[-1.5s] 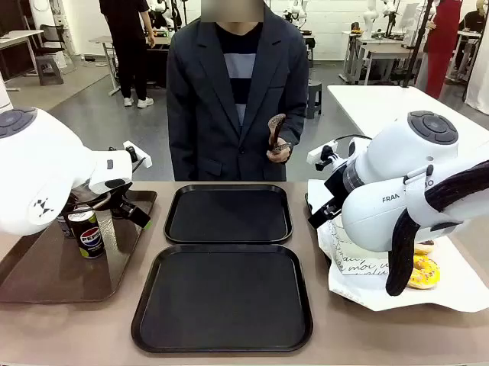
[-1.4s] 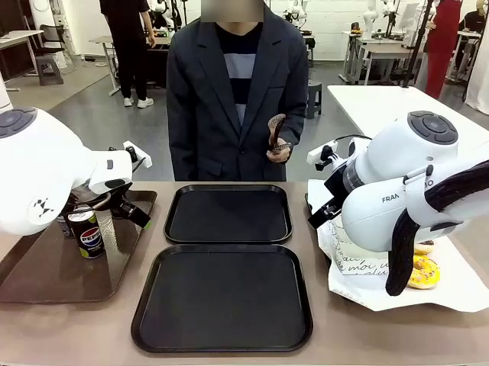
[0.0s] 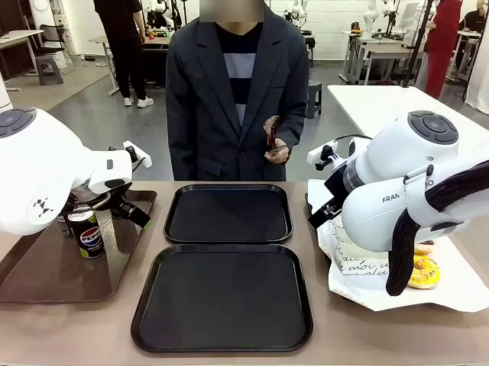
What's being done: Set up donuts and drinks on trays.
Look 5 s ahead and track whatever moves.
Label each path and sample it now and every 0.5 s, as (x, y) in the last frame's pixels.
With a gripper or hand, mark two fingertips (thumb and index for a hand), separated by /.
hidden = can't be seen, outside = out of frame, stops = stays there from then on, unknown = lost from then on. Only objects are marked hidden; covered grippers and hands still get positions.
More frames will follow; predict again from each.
chocolate-frosted donut: hidden hidden hidden (393, 210) (393, 210) (393, 210) (393, 210) (393, 210) (393, 210) (391, 207) (386, 172)
metal tongs: (274, 137) (272, 138) (271, 138) (270, 139) (270, 140) (272, 140) (292, 144) (366, 153) (432, 172) (430, 171) (401, 159)
hand on the right: (272, 147)/(265, 154) (272, 148)/(265, 155) (271, 148)/(265, 156) (271, 149)/(264, 156) (271, 149)/(264, 156) (273, 148)/(268, 157) (297, 145)/(298, 159) (372, 146)/(379, 158) (434, 167)/(440, 181) (432, 166)/(438, 179) (401, 150)/(412, 163)
robot's left gripper: (146, 225)/(122, 209) (130, 215)/(106, 196) (90, 216)/(66, 196) (100, 210)/(75, 199) (54, 163)/(43, 189) outside outside outside stops
robot's right gripper: (338, 207)/(312, 224) (349, 203)/(323, 222) (385, 201)/(356, 224) (380, 203)/(351, 217) (428, 199)/(414, 177) (481, 214)/(477, 185) outside outside stops

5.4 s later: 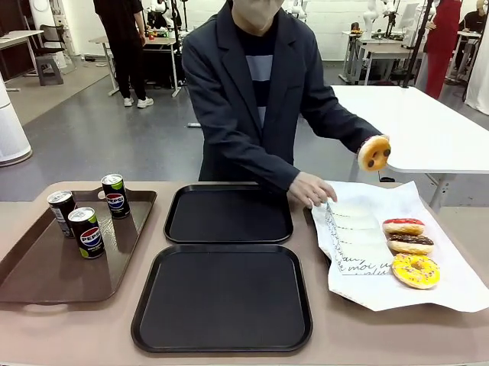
chocolate-frosted donut: (374, 153) (333, 151) (285, 157) (237, 162) (244, 184) (260, 209) (264, 214) stops
white paper donut holder: (349, 213) (322, 202) (279, 190) (236, 178) (245, 196) (262, 220) (265, 225) stops
metal tongs: (371, 153) hidden hidden (260, 149) (287, 133) (298, 128) (282, 128) (270, 126) (264, 123) (273, 126) (333, 146)
hand on the left: (325, 197)/(336, 201) (302, 191)/(306, 194) (262, 176)/(264, 183) (221, 161)/(222, 171) (227, 181)/(232, 192) (241, 206)/(243, 220) (206, 191)/(203, 200) outside outside outside outside
hand on the right: (364, 152)/(373, 161) (337, 149)/(345, 157) (308, 147)/(314, 156) (279, 145)/(282, 154) (290, 137)/(287, 150) (292, 133)/(294, 148) (279, 136)/(278, 149) (269, 138)/(266, 149) (264, 137)/(260, 146) (268, 139)/(265, 147) (335, 144)/(343, 156)
robot's left gripper: outside outside (72, 200)/(26, 194) (91, 210)/(50, 206) (91, 207)/(49, 202) (96, 201)/(53, 200) (103, 203)/(62, 203) (100, 210)/(61, 211) (100, 221)/(61, 222) (104, 223)/(66, 225) (105, 227)/(70, 229)

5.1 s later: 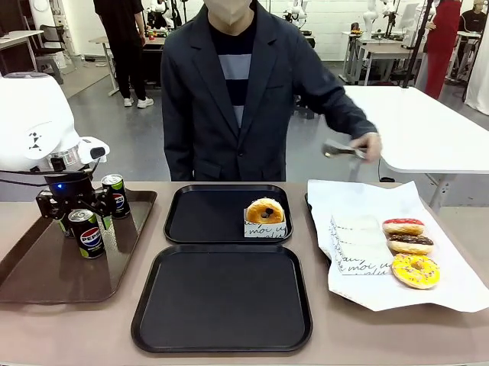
black Pepsi can: (86, 233) (88, 233) (83, 225) (61, 202) (60, 205) (112, 192) (156, 200) (164, 201) (89, 208) (38, 212) (84, 212)
red-frosted donut: (403, 226) (403, 226) (403, 226) (399, 216) (395, 171) (370, 143) (356, 133) (312, 115) (249, 115) (229, 134) (227, 146)
white paper donut holder: (355, 227) (355, 227) (355, 227) (355, 227) (355, 227) (355, 227) (337, 211) (272, 159) (222, 153) (225, 151) (226, 158)
metal tongs: (348, 151) (430, 179) (440, 199) (436, 181) (399, 165) (361, 154) (351, 147) (324, 132) (277, 126) (266, 132) (276, 119)
hand on the left: outside outside outside (200, 179)/(193, 184) (238, 148)/(241, 159) (329, 202)/(338, 210) (318, 196)/(318, 207) (256, 149)/(258, 162) (207, 141)/(209, 153) (210, 139)/(211, 151) (209, 145)/(210, 156)
hand on the right: (351, 145)/(362, 159) (431, 167)/(445, 184) (432, 191)/(444, 210) (439, 167)/(448, 183) (392, 156)/(405, 164) (352, 153)/(355, 161) (343, 148)/(346, 156) (321, 137)/(325, 148) (287, 126)/(286, 135) (274, 129)/(275, 137) (283, 127)/(282, 138)
robot's left gripper: (104, 228)/(72, 230) (96, 231)/(82, 231) (97, 223)/(73, 222) (76, 198)/(48, 197) (76, 202)/(48, 201) (125, 189)/(100, 186) (170, 199)/(146, 194) (193, 200)/(171, 195) (74, 211)/(51, 204) (36, 213)/(13, 205) (101, 212)/(80, 203)

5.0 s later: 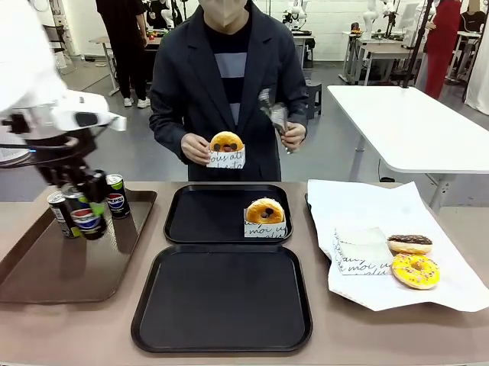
black Pepsi can: (84, 212) (90, 228) (24, 267) (50, 253) (116, 221) (162, 210) (199, 203) (196, 208) stops
red-frosted donut: (227, 146) (252, 229) (272, 304) stops
chocolate-frosted donut: (410, 244) (410, 244) (410, 244) (410, 244) (410, 244) (410, 244) (410, 244) (410, 244) (409, 243) (407, 236) (406, 230)
white paper donut holder: (226, 158) (252, 247) (269, 315) stops
metal tongs: (276, 119) (291, 128) (297, 130) (289, 129) (276, 126) (272, 125) (279, 129) (339, 152) (414, 184) (423, 187) (432, 191)
hand on the left: (209, 145)/(210, 156) (230, 224)/(230, 241) (242, 277)/(243, 298) (214, 223)/(213, 234) (180, 180)/(174, 185) outside outside outside outside outside outside
hand on the right: (283, 127)/(282, 138) (287, 133)/(288, 146) (287, 133)/(291, 147) (282, 135)/(284, 148) (270, 133)/(271, 146) (266, 133)/(267, 146) (274, 135)/(278, 149) (338, 150)/(351, 164) (414, 168)/(435, 183) (424, 173)/(442, 186) (433, 177)/(450, 190)
robot's left gripper: (101, 212)/(80, 203) (122, 224)/(102, 215) (32, 267)/(15, 258) (53, 257)/(35, 248) (136, 220)/(116, 212) (201, 201)/(182, 196) (211, 202)/(193, 198) (208, 208)/(186, 202) (212, 209)/(185, 200) (197, 198)/(166, 186) (176, 201)/(141, 190)

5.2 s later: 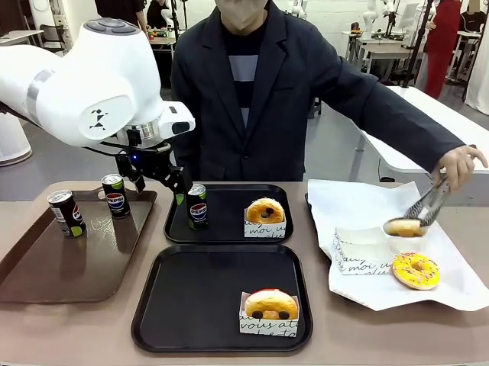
chocolate-frosted donut: (405, 227) (379, 198) (353, 169) (337, 152) (338, 151) (330, 136) (279, 120) (241, 135) (236, 156) (249, 177) (261, 194)
white paper donut holder: (360, 242) (360, 242) (360, 242) (358, 240) (353, 236) (298, 180) (236, 156) (227, 157) (237, 168) (252, 185) (262, 200)
metal tongs: (436, 192) (394, 180) (353, 167) (328, 159) (328, 159) (325, 148) (293, 136) (272, 135) (276, 134) (294, 129) (296, 127)
hand on the left: outside outside outside (281, 166)/(279, 175) (325, 210)/(323, 224) (284, 163)/(285, 181) (221, 143)/(221, 156) (211, 143)/(212, 154) (220, 155)/(223, 165) (233, 174)/(240, 185) (244, 188)/(243, 200)
hand on the right: (436, 179)/(453, 191) (392, 172)/(403, 183) (348, 165)/(354, 174) (321, 160)/(324, 169) (321, 160)/(324, 169) (319, 154)/(322, 162) (298, 137)/(297, 148) (279, 132)/(280, 141) (277, 131)/(279, 143) (286, 131)/(286, 149) (288, 128)/(287, 146)
robot's left gripper: (178, 201)/(143, 190) (180, 201)/(145, 190) (128, 154)/(89, 155) (67, 154)/(25, 156) (69, 158)/(27, 161) (68, 161)/(27, 163) (65, 182)/(25, 184) (73, 192)/(34, 193) (80, 198)/(44, 199) (83, 204)/(48, 205) (82, 212)/(46, 213)

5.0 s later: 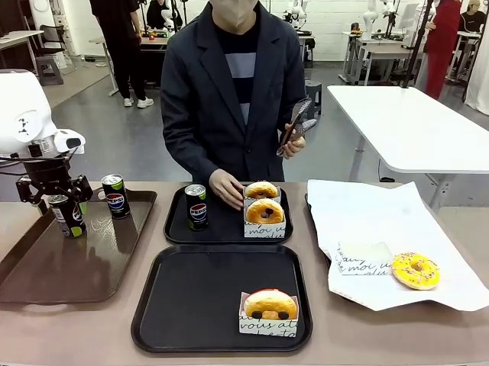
black Pepsi can: (66, 213) (66, 213) (66, 213) (47, 201) (15, 186) (15, 189) (32, 193) (63, 202) (114, 224) (150, 244) (172, 248)
yellow sprinkled donut: (416, 271) (416, 271) (416, 271) (416, 271) (416, 271) (416, 271) (416, 271) (416, 271) (416, 271) (403, 253) (372, 208)
white paper donut holder: (364, 259) (364, 259) (364, 259) (364, 259) (364, 259) (364, 256) (363, 241) (319, 203) (240, 153) (223, 146) (228, 148)
metal tongs: (296, 127) (291, 126) (280, 124) (279, 124) (293, 128) (316, 132) (332, 137) (353, 156) (383, 199) (396, 217) (373, 194)
hand on the left: (244, 188)/(243, 200) (188, 181)/(183, 186) outside outside (222, 171)/(219, 177) (288, 170)/(289, 180) (319, 206)/(324, 217) (295, 197)/(301, 208) (222, 145)/(223, 156) (207, 137)/(207, 149) (211, 138)/(212, 151)
hand on the right: (288, 128)/(287, 146) (281, 128)/(282, 144) (270, 127)/(272, 143) (270, 127)/(272, 143) (283, 130)/(286, 147) (306, 133)/(308, 149) (326, 134)/(318, 151) (348, 147)/(337, 159) (378, 182)/(366, 185) (394, 201)/(378, 201) (380, 185)/(367, 186)
robot's left gripper: (82, 212)/(46, 213) (77, 213)/(57, 213) (72, 212)/(62, 212) (62, 196)/(38, 197) (18, 176)/outside (24, 182)/outside (25, 183)/outside (84, 203)/(60, 196) (128, 225)/(109, 211) (165, 254)/(149, 235) (189, 254)/(173, 237)

